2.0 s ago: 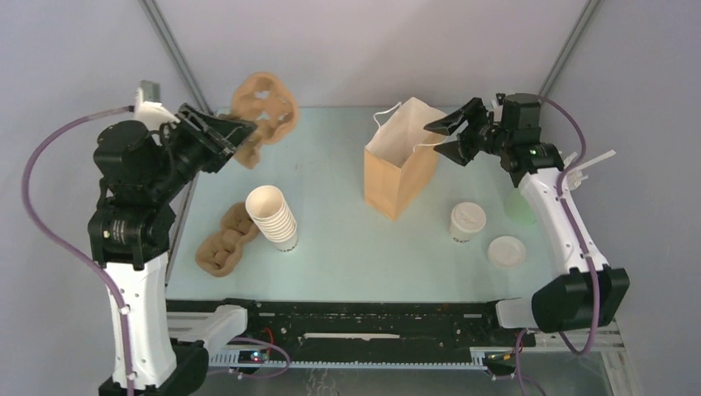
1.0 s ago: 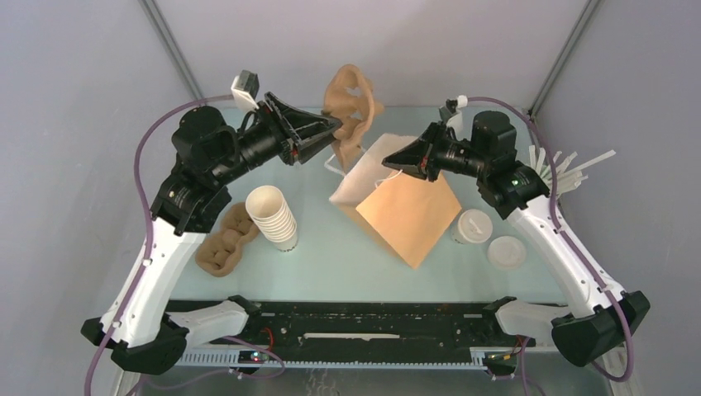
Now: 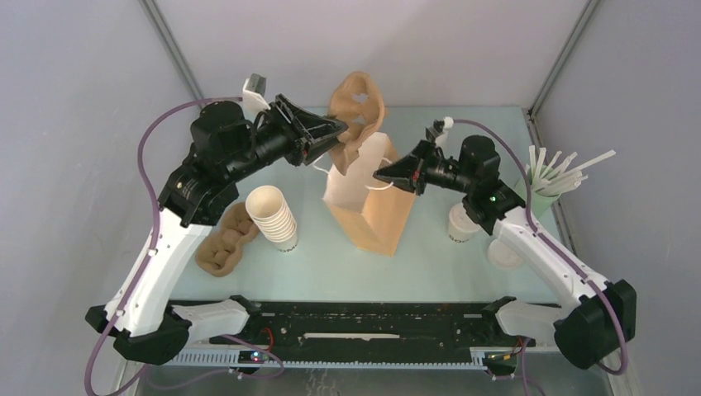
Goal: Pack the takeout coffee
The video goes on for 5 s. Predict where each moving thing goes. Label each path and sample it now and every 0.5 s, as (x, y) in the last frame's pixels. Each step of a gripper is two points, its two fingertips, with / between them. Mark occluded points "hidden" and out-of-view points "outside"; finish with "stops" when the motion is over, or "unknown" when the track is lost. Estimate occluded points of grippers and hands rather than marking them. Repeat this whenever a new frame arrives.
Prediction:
brown pulp cup carrier: (355, 120) (384, 136) (392, 142) (388, 128) (386, 132) (389, 150) (381, 163) (375, 172) (377, 180) (384, 183) (381, 184)
brown paper bag with white handles: (370, 195) (381, 200) (382, 203) (381, 201) (382, 201) (382, 203) (382, 203) (377, 206) stops
robot's left gripper: (342, 136)/(346, 126) (370, 149)/(375, 139) (385, 156)/(389, 144) (371, 146)/(375, 135) (388, 164)/(391, 152) (379, 165)/(381, 153) (368, 173)/(373, 163) (360, 180)/(366, 170) (359, 190)/(367, 180) (370, 191)/(379, 182) (366, 194)/(377, 184)
robot's right gripper: (375, 172)/(375, 172) (392, 185)/(392, 185) (397, 184)/(397, 184) (398, 185)/(398, 185) (402, 184)/(402, 184) (406, 185)/(406, 185) (406, 184)/(406, 184) (405, 183)/(405, 183) (404, 186)/(404, 186) (410, 192)/(410, 192) (413, 194)/(413, 194)

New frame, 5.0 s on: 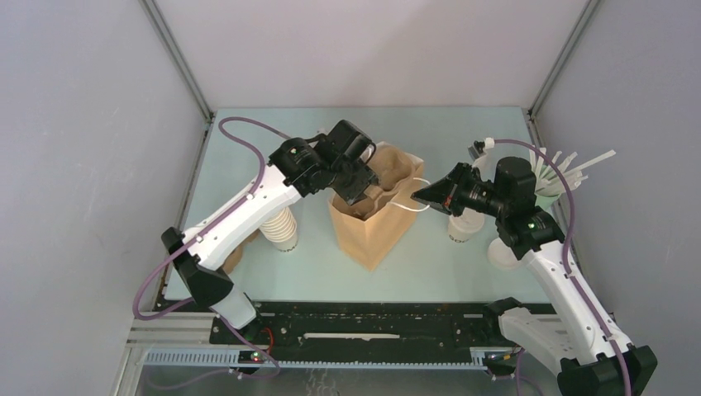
brown pulp cup carrier: (381, 184) (381, 184) (381, 204) (383, 212) (391, 215) (391, 216) (384, 220) hidden (350, 199) (361, 210) (376, 220)
brown paper bag with white handles: (377, 207) (375, 207) (380, 205) (382, 205) (388, 207) (385, 208) (379, 212) (393, 201) (376, 186) (367, 197) (370, 210)
robot's left gripper: (366, 194)/(377, 184) (366, 193)/(376, 182) (360, 198)/(380, 175) (350, 173)/(378, 160) (347, 166)/(382, 179) (364, 162)/(365, 163) (337, 159)/(337, 159) (363, 166)/(363, 166) (335, 158)/(335, 158) (342, 212)/(342, 212) (340, 179)/(340, 179)
robot's right gripper: (413, 194)/(413, 194) (413, 194)/(413, 194) (413, 193)/(413, 193) (415, 192)/(415, 192) (415, 186)/(422, 192) (409, 192)/(410, 193) (424, 168)/(424, 168) (417, 156)/(417, 156) (409, 142)/(409, 142) (384, 208)/(384, 208) (390, 166)/(390, 166)

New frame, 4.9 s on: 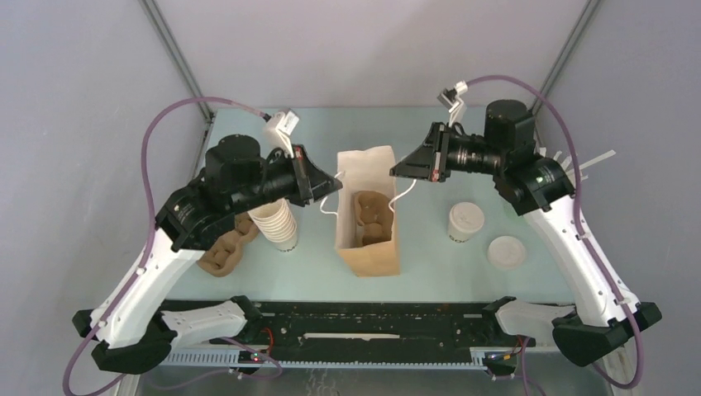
brown pulp cup carrier: (373, 222) (395, 208) (384, 178) (372, 211) (377, 226) (376, 207) (361, 185) (378, 182) (409, 160) hidden (354, 163)
brown paper bag with white handles: (368, 212) (385, 197) (374, 158) (371, 194) (378, 212) (374, 202) (362, 190) (374, 171) (389, 172) (364, 204) (358, 164)
robot's left gripper: (341, 184)/(341, 184) (330, 174)/(330, 174) (324, 147)/(324, 147) (333, 202)/(333, 202) (344, 203)/(344, 203) (359, 213)/(359, 213) (336, 221)/(336, 221) (337, 195)/(337, 195) (338, 167)/(338, 167) (317, 208)/(317, 208) (333, 176)/(333, 176)
robot's right gripper: (391, 171)/(391, 171) (388, 164)/(388, 164) (387, 120)/(387, 120) (388, 191)/(388, 191) (382, 162)/(382, 162) (371, 147)/(371, 147) (356, 171)/(356, 171) (376, 150)/(376, 150) (396, 93)/(396, 93) (372, 160)/(372, 160) (396, 169)/(396, 169)

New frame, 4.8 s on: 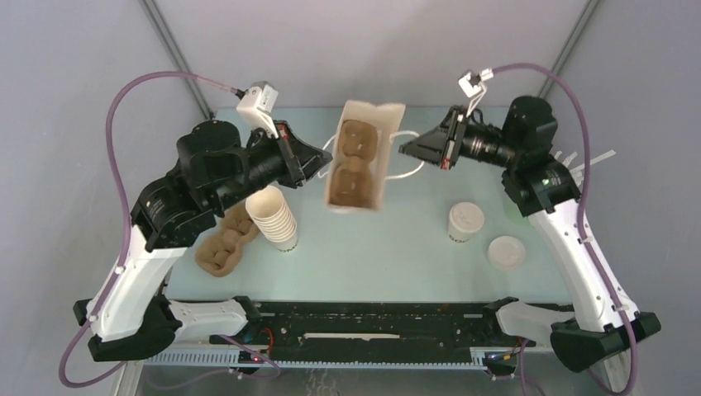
brown pulp cup carrier: (354, 163) hidden hidden (368, 228) hidden (368, 211) (384, 220) (393, 225) (391, 205) (382, 205) (379, 190)
brown paper bag with white handles: (363, 155) (348, 181) (338, 206) (377, 213) (343, 193) (365, 196) (383, 207) (386, 213) (383, 198) (376, 198) (372, 178)
stack of white paper cups: (273, 218) (256, 223) (241, 231) (243, 292) stops
robot's left gripper: (331, 155)/(331, 155) (333, 207)/(333, 207) (357, 130)/(357, 130) (374, 177)/(374, 177) (356, 150)/(356, 150) (362, 152)/(362, 152) (342, 201)/(342, 201) (346, 210)/(346, 210) (355, 230)/(355, 230) (343, 218)/(343, 218) (329, 172)/(329, 172)
robot's right gripper: (400, 145)/(400, 145) (392, 188)/(392, 188) (416, 176)/(416, 176) (425, 195)/(425, 195) (425, 195)/(425, 195) (421, 173)/(421, 173) (400, 163)/(400, 163) (397, 168)/(397, 168) (376, 163)/(376, 163) (381, 161)/(381, 161) (396, 132)/(396, 132)

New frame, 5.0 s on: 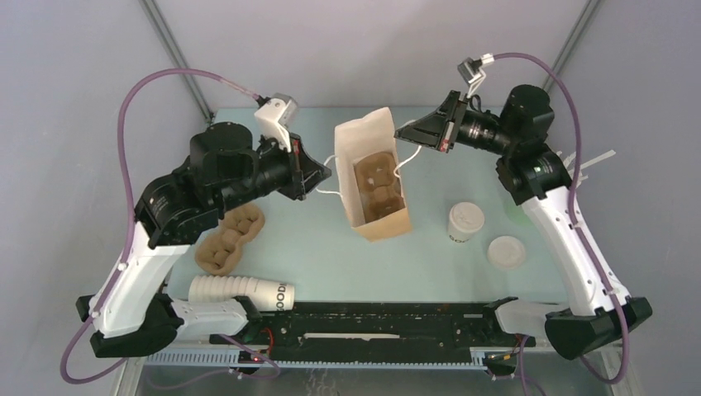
brown pulp cup carrier: (379, 189) (371, 229) stops
brown paper bag with white handles: (371, 176) (375, 215) stops
stack of white paper cups: (241, 293) (241, 293) (241, 293) (241, 293) (242, 291) (244, 288) (249, 284) (261, 282) (274, 276) (280, 275) (282, 280)
robot's left gripper: (329, 170)/(329, 170) (331, 177)/(334, 176) (262, 185)/(293, 176) (186, 265)/(209, 234) (182, 282)/(196, 250) (183, 287)/(191, 255) (192, 298)/(196, 267) (210, 292)/(218, 260) (226, 273)/(228, 266) (233, 263)/(233, 263) (227, 274)/(237, 252)
robot's right gripper: (397, 132)/(397, 132) (411, 165)/(411, 165) (420, 149)/(431, 157) (420, 154)/(434, 161) (415, 173)/(428, 179) (415, 173)/(428, 179) (413, 172)/(426, 178) (409, 173)/(422, 178) (406, 174)/(418, 180) (403, 176)/(415, 182) (390, 166)/(408, 165)

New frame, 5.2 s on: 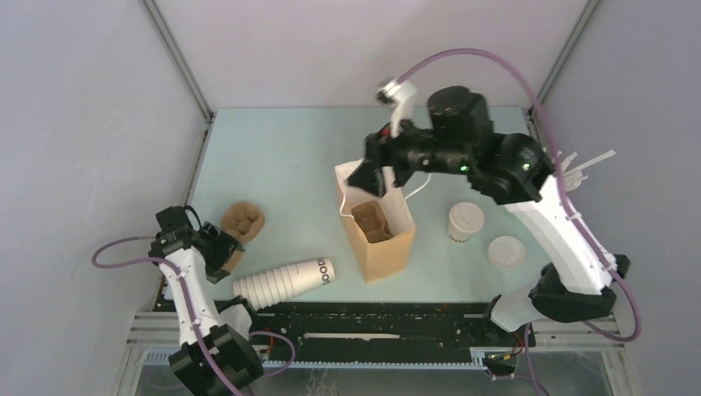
stack of white paper cups: (283, 281) (282, 281) (282, 282) (288, 277) (306, 265) (307, 261) (307, 258) (296, 260) (281, 257) (267, 249) (254, 244)
robot's left gripper: (229, 272)/(242, 251) (229, 257)/(244, 237) (229, 260)/(245, 241) (229, 258)/(249, 241) (236, 266)/(256, 247) (263, 261)/(275, 247) (272, 240)/(272, 240) (265, 237)/(265, 237) (264, 229)/(264, 229) (257, 219)/(257, 219) (257, 219)/(257, 219)
robot's right gripper: (347, 181)/(366, 162) (294, 299)/(292, 266) (292, 289)/(286, 259) (291, 292)/(285, 265) (309, 272)/(308, 247) (310, 266)/(310, 242) (308, 269)/(309, 242) (308, 262)/(313, 230) (318, 275)/(322, 254) (287, 269)/(294, 250) (269, 264)/(277, 245)

